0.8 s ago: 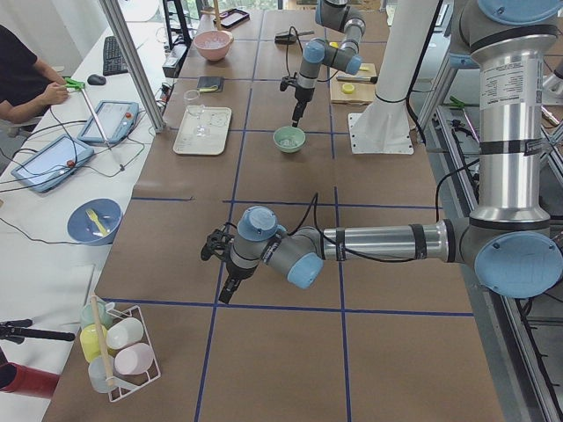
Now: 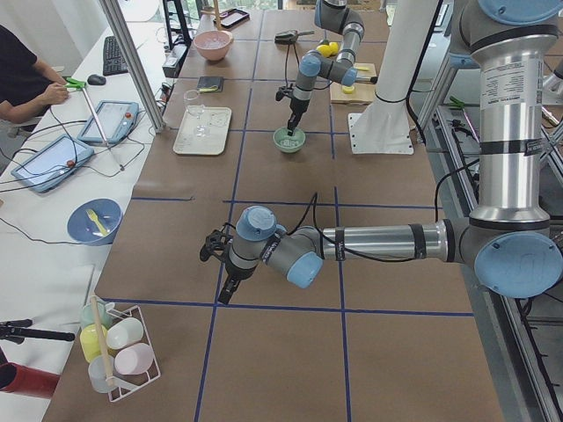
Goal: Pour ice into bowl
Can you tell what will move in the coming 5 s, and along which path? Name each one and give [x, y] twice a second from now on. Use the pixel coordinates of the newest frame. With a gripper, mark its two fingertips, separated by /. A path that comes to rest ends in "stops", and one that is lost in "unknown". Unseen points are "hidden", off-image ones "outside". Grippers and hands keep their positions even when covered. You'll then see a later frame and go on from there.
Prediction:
small green bowl: [289, 139] [287, 135] [285, 112] [284, 86] [283, 62] stops
robot's left gripper: [225, 299]/[239, 275] [227, 303]/[241, 277] [231, 301]/[243, 275] [237, 298]/[248, 270] stops
robot's right gripper: [289, 136]/[293, 131] [291, 131]/[291, 131] [285, 104]/[286, 104] [281, 78]/[282, 78] [285, 60]/[285, 60] [287, 56]/[287, 56] [287, 57]/[287, 57] [287, 58]/[287, 57] [286, 58]/[287, 57] [285, 56]/[288, 52] [283, 43]/[286, 40]

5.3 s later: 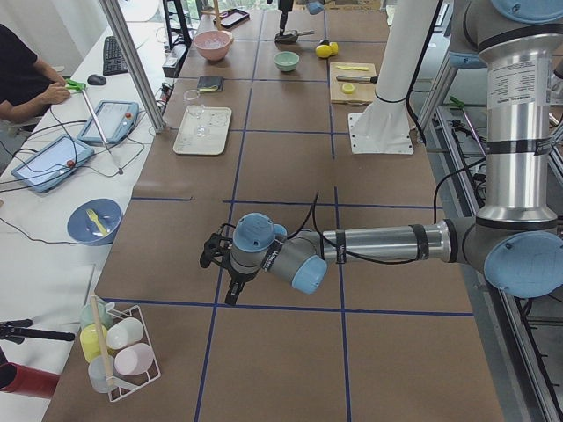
robot's left gripper: [232, 298]/[244, 270] [226, 303]/[237, 273] [227, 304]/[239, 275] [230, 314]/[239, 281] [254, 319]/[260, 285] [240, 308]/[248, 275] [242, 299]/[250, 268] [246, 287]/[254, 256] [244, 289]/[254, 260] [242, 292]/[254, 263] [246, 302]/[258, 272]
robot's right gripper: [281, 37]/[282, 33] [276, 24]/[275, 18] [271, 11]/[269, 5] [271, 7]/[268, 1] [271, 6]/[268, 0] [270, 9]/[268, 3] [270, 10]/[267, 3] [270, 11]/[267, 5] [269, 11]/[267, 5] [277, 14]/[275, 8] [283, 15]/[281, 9]

